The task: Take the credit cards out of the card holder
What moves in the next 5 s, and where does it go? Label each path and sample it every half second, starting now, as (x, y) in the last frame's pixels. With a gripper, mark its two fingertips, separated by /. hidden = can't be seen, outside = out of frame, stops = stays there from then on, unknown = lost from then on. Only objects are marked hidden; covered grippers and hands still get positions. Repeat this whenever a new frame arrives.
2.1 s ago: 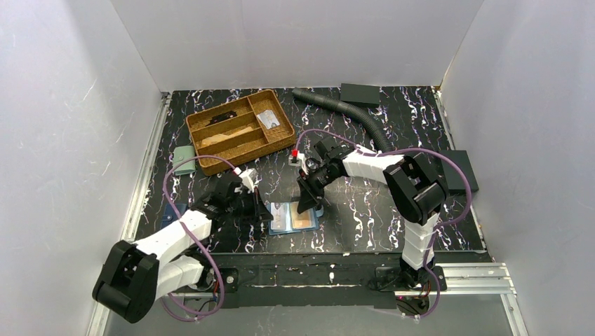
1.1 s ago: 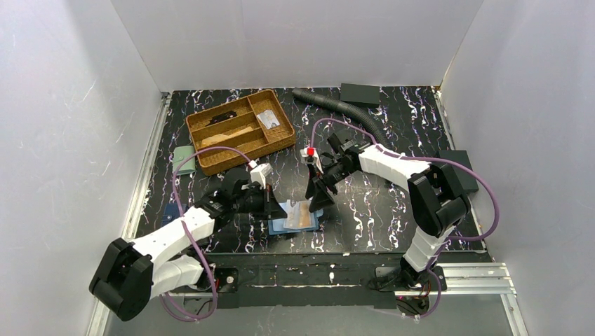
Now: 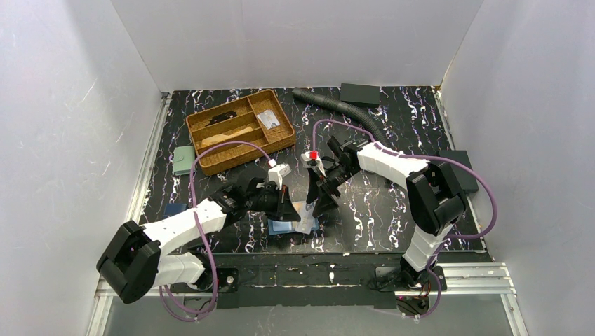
white card: (305, 219) (305, 219) (305, 218) (305, 215) (306, 212) (309, 205) (313, 196) (317, 188) (318, 180) (316, 166) (313, 154)
robot's left gripper: (300, 219)/(301, 219) (300, 219)/(301, 219) (298, 214)/(298, 214) (289, 207)/(296, 208) (272, 203)/(291, 208) (272, 202)/(291, 207) (267, 196)/(285, 201) (264, 172)/(282, 170) (281, 167)/(294, 164) (297, 161)/(306, 155) (306, 159)/(311, 154)
robot's right gripper: (312, 215)/(307, 203) (309, 215)/(305, 207) (306, 210)/(306, 210) (306, 210)/(306, 210) (309, 207)/(309, 207) (311, 196)/(311, 196) (316, 185)/(316, 185) (322, 182)/(322, 182) (323, 171)/(323, 171) (318, 152)/(318, 152) (317, 150)/(317, 150)

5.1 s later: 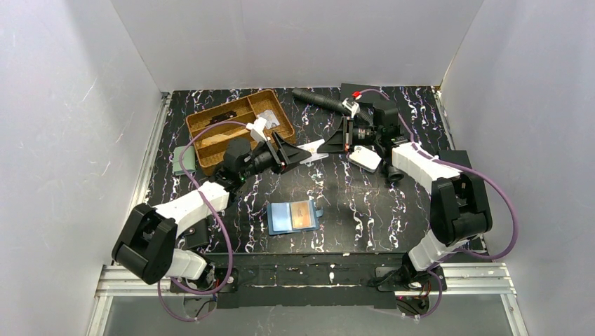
white card: (312, 150) (308, 151) (306, 161) (304, 165) (299, 156) (288, 139) (272, 119) (270, 120) stops
robot's left gripper: (306, 159)/(311, 154) (307, 158)/(308, 158) (297, 170)/(297, 170) (297, 179)/(297, 179) (274, 169)/(283, 167) (239, 177)/(259, 171) (228, 178)/(250, 172) (228, 182)/(250, 176) (228, 183)/(250, 177) (228, 183)/(250, 176) (241, 182)/(259, 175)
robot's right gripper: (317, 150)/(317, 150) (317, 150)/(318, 151) (314, 159)/(316, 155) (307, 169)/(308, 166) (302, 166)/(302, 166) (285, 119)/(285, 119) (273, 117)/(273, 117) (274, 114)/(274, 114) (274, 121)/(274, 121) (276, 119)/(280, 118) (271, 117)/(277, 114)

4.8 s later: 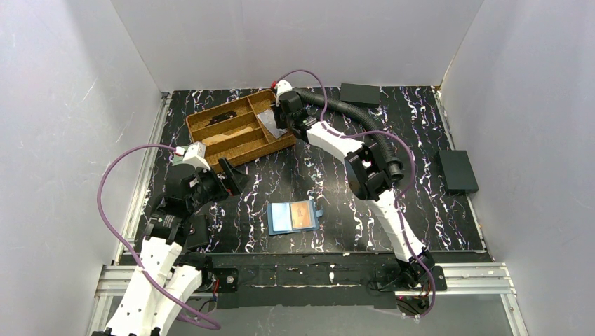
robot's left gripper: (228, 183)/(250, 176) (245, 184)/(262, 177) (256, 188)/(270, 180) (272, 200)/(291, 195) (283, 205)/(305, 203) (291, 209)/(309, 206) (291, 214)/(309, 212) stops
robot's right gripper: (276, 119)/(280, 117) (271, 119)/(277, 114) (305, 163)/(308, 155) (327, 190)/(329, 181) (332, 192)/(334, 182) stops

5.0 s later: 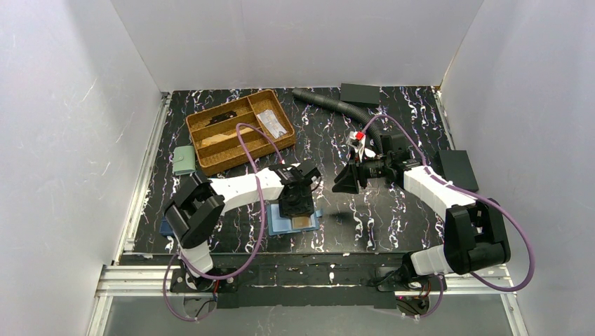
robot's right gripper: (332, 189)/(334, 181) (325, 191)/(327, 187) (312, 202)/(315, 200) (309, 201)/(311, 200) (307, 205)/(310, 204) (306, 206)/(309, 205) (305, 207)/(308, 206) (304, 206)/(307, 206) (300, 211)/(303, 211) stops

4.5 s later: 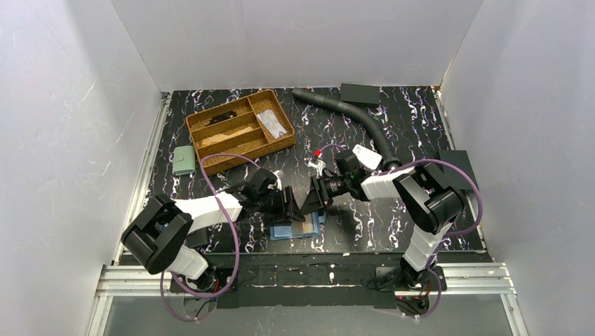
blue card holder: (295, 222) (293, 223) (291, 224) (291, 225) (291, 225) (291, 223) (292, 217) (295, 209) (298, 199) (300, 196) (304, 195)
orange card with black stripe: (298, 221) (296, 222) (293, 223) (291, 224) (286, 224) (281, 222) (283, 215) (288, 206) (294, 197) (297, 195) (300, 195)
robot's left gripper: (293, 223)/(304, 220) (290, 226)/(304, 221) (288, 227)/(302, 222) (290, 225)/(298, 223) (286, 227)/(292, 225) (281, 227)/(287, 226) (279, 227)/(280, 226) (286, 216)/(286, 216) (294, 204)/(294, 204) (297, 200)/(297, 200) (299, 199)/(299, 199)
robot's right gripper: (299, 212)/(302, 212) (298, 213)/(300, 214) (294, 213)/(297, 215) (289, 209)/(291, 211) (291, 206)/(293, 208) (292, 209)/(295, 210) (293, 211)/(296, 211) (298, 206)/(297, 202) (306, 200)/(306, 198) stops

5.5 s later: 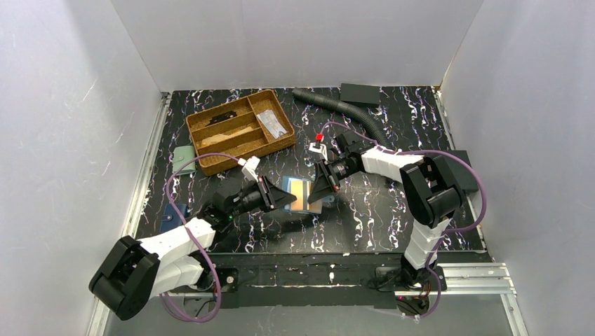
blue card holder: (305, 196) (301, 199) (293, 210) (289, 213) stops
robot's left gripper: (294, 197)/(296, 196) (290, 199)/(291, 199) (281, 208)/(281, 208) (274, 215)/(275, 215) (260, 217)/(269, 211) (268, 211)/(281, 203) (292, 207)/(303, 204) (303, 201)/(303, 201) (296, 200)/(297, 200) (290, 199)/(290, 199) (292, 185)/(292, 185)
robot's right gripper: (307, 201)/(307, 201) (306, 202)/(306, 202) (307, 206)/(307, 206) (311, 207)/(311, 207) (312, 203)/(312, 203) (311, 202)/(311, 202) (311, 201)/(311, 201) (310, 201)/(310, 201) (316, 198)/(314, 192) (321, 195)/(320, 184) (313, 171)/(315, 166)

